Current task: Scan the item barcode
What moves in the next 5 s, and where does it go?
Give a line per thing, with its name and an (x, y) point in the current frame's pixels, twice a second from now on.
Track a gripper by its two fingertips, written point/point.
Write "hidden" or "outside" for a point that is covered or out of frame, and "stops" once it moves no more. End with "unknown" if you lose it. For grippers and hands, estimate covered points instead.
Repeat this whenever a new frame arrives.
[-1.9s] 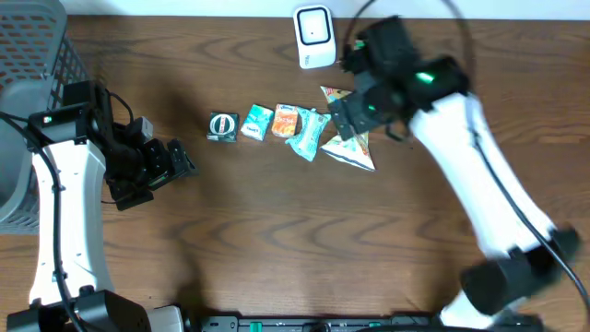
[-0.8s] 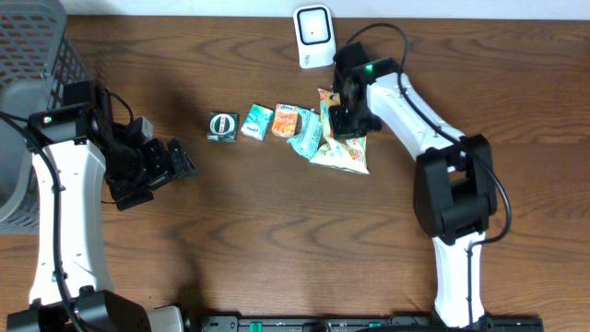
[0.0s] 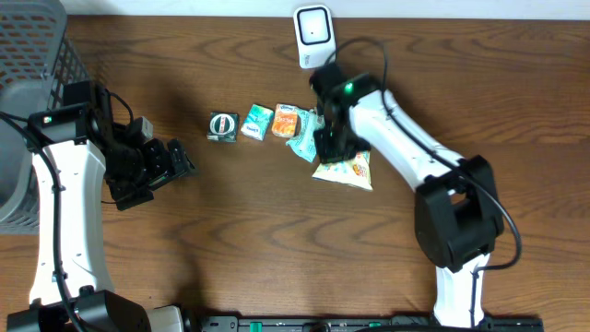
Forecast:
yellow and white snack bag: (346, 146) (349, 145) (352, 145) (359, 148) (360, 149) (357, 142) (360, 140) (383, 158) (389, 164) (399, 172) (393, 166)
robot's right gripper: (335, 163)/(335, 163) (349, 145)/(349, 145) (349, 141)/(349, 141) (338, 139)/(376, 132) (327, 167)/(365, 153) (362, 152)/(362, 152) (363, 148)/(363, 148) (424, 137)/(437, 144) (385, 153)/(385, 153) (413, 168)/(414, 168) (392, 193)/(392, 193)

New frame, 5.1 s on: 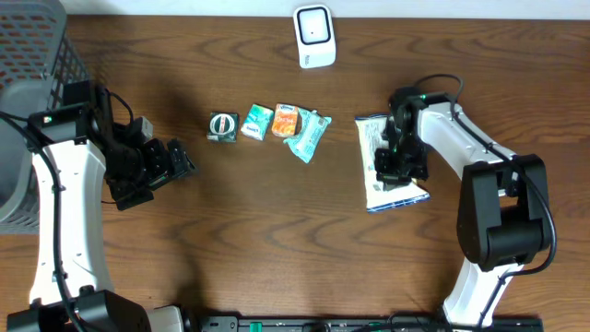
yellow and white snack bag: (389, 162) (389, 161) (383, 152) (383, 153) (383, 153) (387, 152) (388, 151) (385, 149) (373, 139) (359, 127) (345, 116)
robot's right gripper: (385, 187)/(385, 187) (390, 144)/(391, 144) (384, 135)/(384, 135) (380, 176)/(380, 176) (374, 140)/(378, 140) (379, 139)/(395, 140) (401, 123)/(443, 129) (375, 144)/(409, 150) (380, 150)/(380, 150) (361, 124)/(361, 124) (347, 87)/(347, 87)

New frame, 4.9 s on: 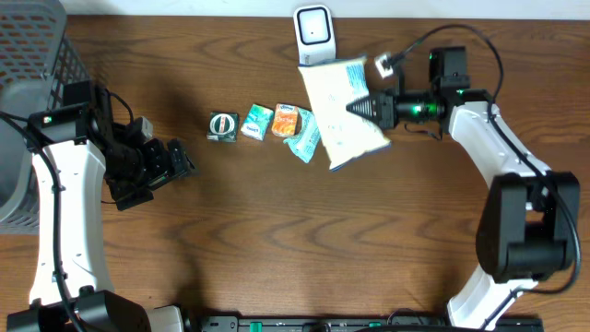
yellow and white snack bag: (343, 112) (351, 135) (359, 159) (358, 172) (346, 138) (335, 88) (347, 85) (369, 97) (372, 125) (365, 159) (360, 141)
robot's right gripper: (348, 102)/(348, 102) (347, 99)/(347, 99) (354, 148)/(390, 139) (351, 170)/(351, 170) (351, 86)/(351, 86) (324, 64)/(324, 64) (334, 78)/(334, 78) (396, 103)/(396, 103) (380, 144)/(385, 140) (337, 132)/(375, 119) (353, 144)/(393, 140)

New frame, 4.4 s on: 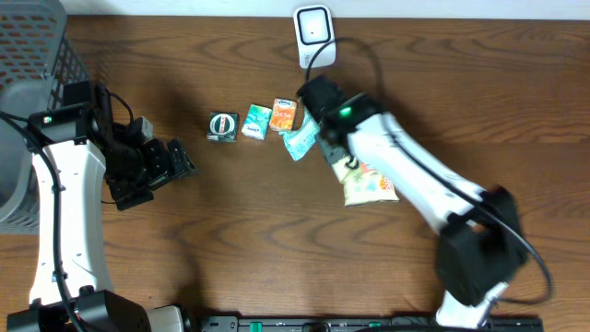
yellow and white snack bag: (366, 162) (361, 145) (357, 127) (352, 105) (346, 70) (340, 35) (453, 46) (480, 67) (508, 88) (519, 97) (519, 97)
robot's right gripper: (336, 147)/(363, 134) (353, 140)/(395, 133) (357, 160)/(361, 160) (362, 77)/(362, 77) (336, 10)/(336, 10) (342, 14)/(342, 14) (493, 53)/(496, 53) (484, 78)/(525, 83) (352, 91)/(378, 86) (281, 119)/(301, 112) (293, 134)/(313, 131)

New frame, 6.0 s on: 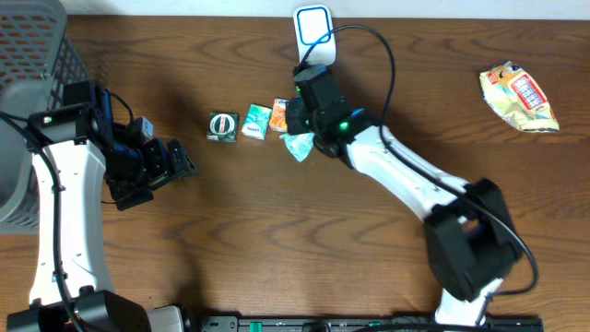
light teal wipes packet: (306, 133) (317, 139) (329, 145) (332, 149) (337, 151) (339, 150) (339, 150) (337, 141) (333, 97) (334, 98) (331, 108)
robot's right gripper: (290, 107)/(298, 106) (307, 148)/(307, 148) (351, 152)/(355, 151) (346, 167)/(346, 167) (355, 129)/(363, 129) (343, 136)/(362, 134) (326, 141)/(356, 136) (332, 147)/(333, 147) (329, 89)/(330, 89) (327, 93)/(328, 93) (322, 105)/(323, 105)

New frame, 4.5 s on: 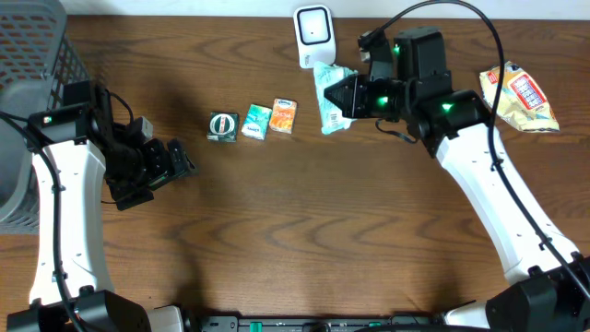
light teal wipes packet: (334, 98) (331, 108) (345, 104) (369, 120) (367, 138) (365, 148) (361, 156) (358, 149) (341, 108) (334, 67) (329, 27)
robot's right gripper: (327, 93)/(328, 93) (322, 105)/(323, 105) (341, 100)/(342, 100) (380, 123)/(380, 123) (374, 153)/(388, 144) (354, 157)/(361, 153) (343, 153)/(361, 146) (350, 161)/(365, 158) (345, 129)/(346, 129) (319, 8)/(320, 8) (324, 20)/(326, 20)

